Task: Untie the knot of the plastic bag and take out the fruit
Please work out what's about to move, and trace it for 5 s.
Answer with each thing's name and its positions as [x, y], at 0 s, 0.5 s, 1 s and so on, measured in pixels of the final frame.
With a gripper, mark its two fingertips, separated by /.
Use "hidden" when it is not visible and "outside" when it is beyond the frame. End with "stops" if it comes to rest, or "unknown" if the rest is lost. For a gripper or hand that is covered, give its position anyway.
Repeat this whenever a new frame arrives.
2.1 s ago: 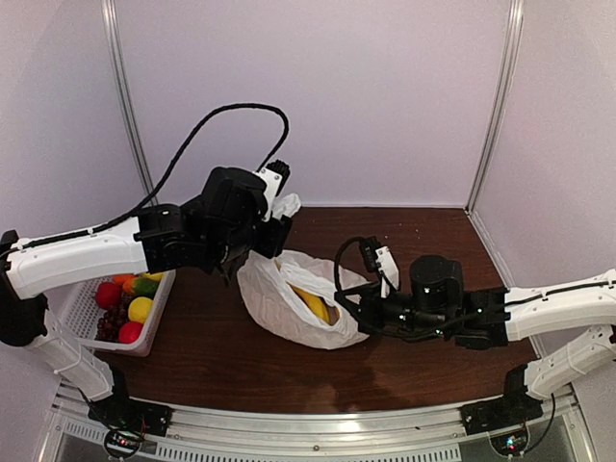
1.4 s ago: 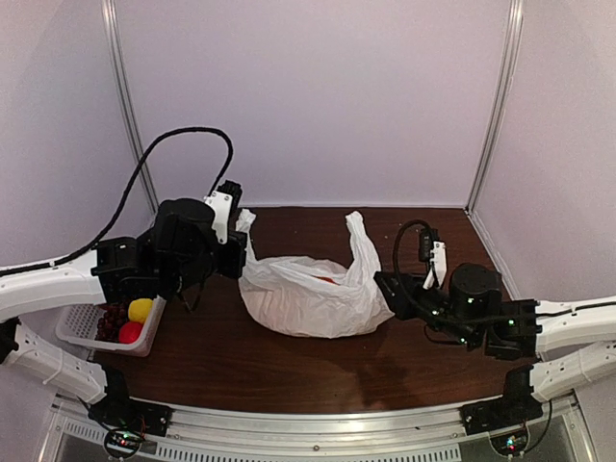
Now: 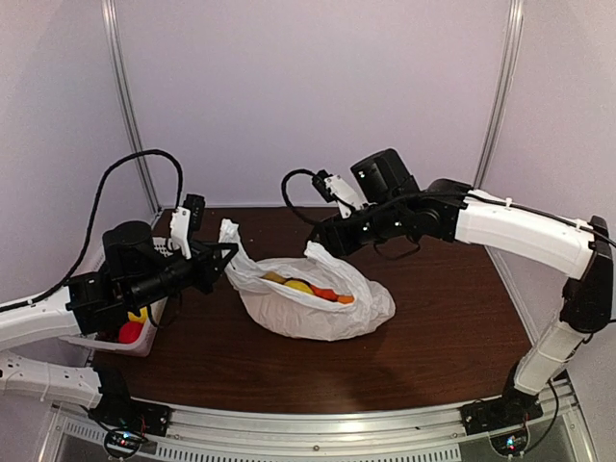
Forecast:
white plastic bag: [310, 295] [310, 295] [310, 295] [308, 286] [303, 268] [304, 269] [304, 269] [305, 270] [313, 260] [325, 238] [322, 246]
yellow banana bunch: [299, 291] [300, 291] [301, 292] [296, 292] [285, 295] [287, 296] [287, 296] [287, 296] [287, 295] hidden hidden
orange: hidden hidden hidden hidden [275, 300] [275, 299] [275, 299] [276, 299] [280, 288] [285, 267] [280, 276]
robot's left gripper: [236, 246]/[236, 246] [239, 248]/[239, 248] [239, 244]/[239, 244] [237, 224]/[237, 224] [233, 209]/[243, 211] [216, 257]/[243, 251] [230, 293]/[253, 279] [250, 296]/[264, 288] [268, 281]/[268, 281] [256, 256]/[256, 256] [250, 284]/[262, 286]
robot's right gripper: [308, 244]/[330, 233] [292, 277]/[309, 261] [296, 283]/[308, 271] [317, 204]/[317, 204] [335, 191]/[335, 191] [333, 197]/[333, 197] [332, 196]/[332, 196] [333, 196]/[333, 196] [340, 192]/[340, 192] [382, 129]/[383, 129] [352, 168]/[353, 168]

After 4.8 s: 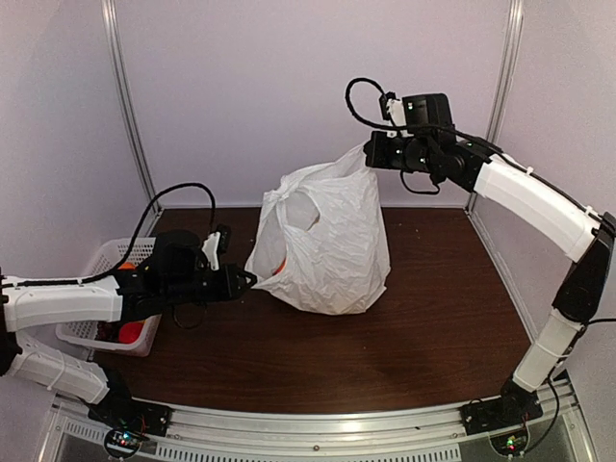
white plastic bag: [325, 238] [318, 252] [314, 253] [313, 252] [312, 252] [312, 252] [312, 254] [312, 256] [313, 259] [311, 261] [309, 262]
orange: [283, 269] [279, 281] stops
robot's left gripper: [256, 279]/[256, 279] [224, 262]/[254, 268] [237, 199]/[273, 206] [239, 194]/[264, 198] [241, 193]/[255, 195] [249, 199]/[253, 199] [251, 204]/[251, 204] [249, 209]/[249, 209] [250, 210]/[250, 210] [249, 210]/[249, 210] [245, 211]/[245, 211]
robot's right gripper: [367, 148]/[367, 148] [346, 178]/[346, 178] [342, 188]/[343, 188] [341, 188]/[341, 188] [341, 184]/[341, 184] [340, 186]/[341, 186] [331, 180]/[352, 179] [319, 188]/[343, 183] [265, 255]/[288, 245] [264, 254]/[286, 244] [277, 248]/[277, 247]

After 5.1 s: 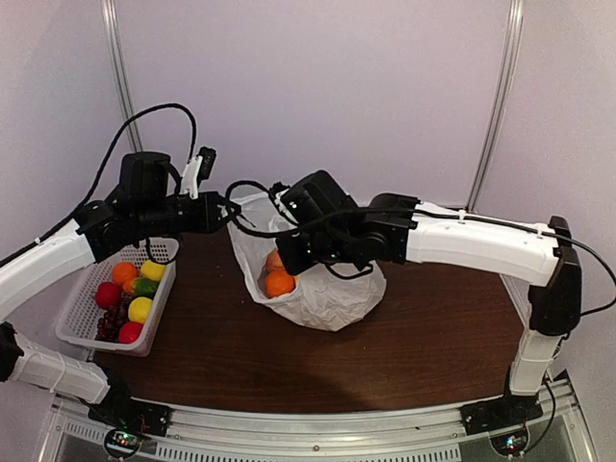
white plastic bag: [308, 263] [309, 273] [309, 273] [309, 272] [309, 272] [308, 277] [308, 282] [310, 287] [306, 278] stops
robot's left gripper: [239, 209]/[239, 209] [233, 223]/[233, 223] [234, 236]/[234, 236] [232, 232]/[232, 232] [232, 234]/[232, 234] [230, 238]/[230, 238] [229, 237]/[229, 237] [222, 239]/[222, 239] [196, 220]/[221, 220] [188, 232]/[211, 234] [226, 241]/[249, 253]
robot's right gripper: [288, 245]/[288, 245] [340, 297]/[340, 297] [360, 307]/[380, 299] [390, 279]/[421, 273] [329, 253]/[375, 248] [334, 297]/[361, 290] [366, 330]/[367, 330] [384, 323]/[386, 323] [354, 283]/[387, 275] [336, 270]/[372, 252] [326, 254]/[345, 243]

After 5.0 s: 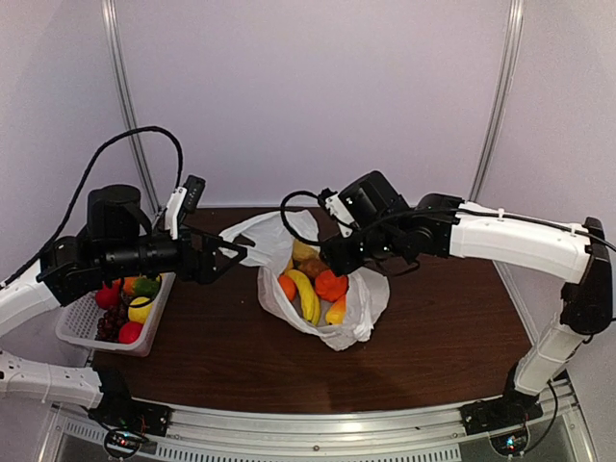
white plastic bag: [311, 279] [315, 279] [316, 280] [318, 282] [323, 286] [327, 291] [327, 291] [321, 281] [318, 278] [316, 277] [313, 276]
yellow banana bunch: [306, 295] [307, 298] [307, 299] [307, 299] [307, 299] [307, 299] [307, 298] [309, 276] [297, 266] [269, 246] [221, 233]
robot's left gripper: [223, 241]/[246, 252] [301, 259]/[320, 274] [300, 272]/[317, 280] [297, 281]/[312, 285] [295, 295]/[311, 296] [299, 303]/[313, 304] [303, 302]/[313, 303] [306, 267]/[316, 268] [294, 276]/[302, 278] [262, 255]/[267, 256] [209, 226]/[215, 224]
robot's right gripper: [323, 256]/[347, 243] [340, 235]/[340, 235] [339, 236]/[339, 236] [337, 235]/[338, 235] [337, 236]/[337, 236] [334, 239]/[334, 239] [333, 240]/[333, 240] [335, 238]/[335, 238] [337, 235]/[337, 235] stops

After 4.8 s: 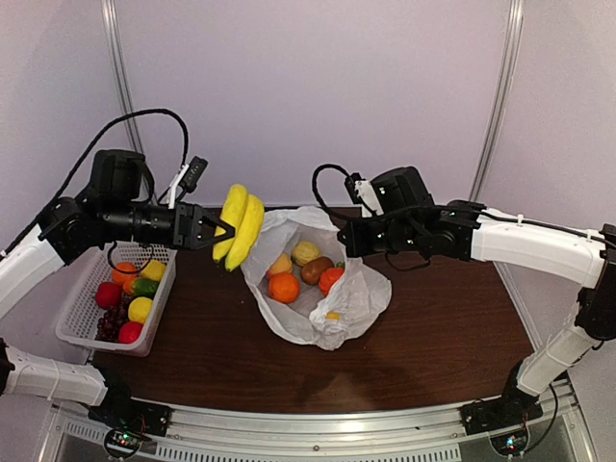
yellow banana bunch: [239, 228] [180, 246] [145, 259] [142, 265] [149, 263] [151, 262] [146, 267] stops
robot's left gripper: [228, 233]/[233, 232] [180, 230]/[186, 227] [137, 269]/[144, 264] [134, 266]/[142, 261] [146, 262]/[153, 257] [148, 263]/[159, 256] [137, 256]/[156, 244] [130, 248]/[151, 237] [186, 233]/[202, 235] [257, 244]/[268, 255] [292, 270]/[304, 278]

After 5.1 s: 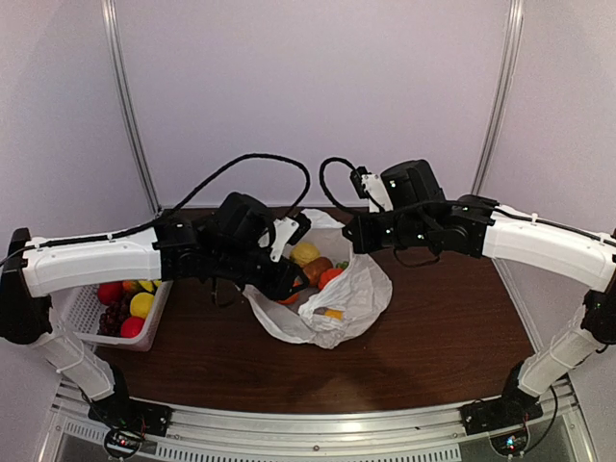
orange: [285, 290] hidden [285, 290] [286, 286] [288, 282] [295, 273] [296, 270] [294, 268] [294, 267] [275, 250] [226, 207]
robot's left gripper: [295, 275]/[307, 284] [293, 293]/[303, 300] [282, 284]/[292, 289] [284, 274]/[300, 282] [271, 269]/[294, 278] [275, 272]/[301, 283] [279, 272]/[300, 281] [279, 271]/[300, 280] [281, 261]/[302, 273] [260, 247]/[281, 258] [215, 208]/[236, 214]
robot's right gripper: [345, 231]/[346, 231] [345, 231]/[345, 231] [343, 233]/[343, 233] [337, 237]/[337, 237] [334, 241]/[334, 241] [333, 243]/[333, 243] [332, 244]/[332, 244] [332, 244]/[332, 244] [334, 242]/[334, 242] [336, 240]/[336, 240] [340, 233]/[340, 233]

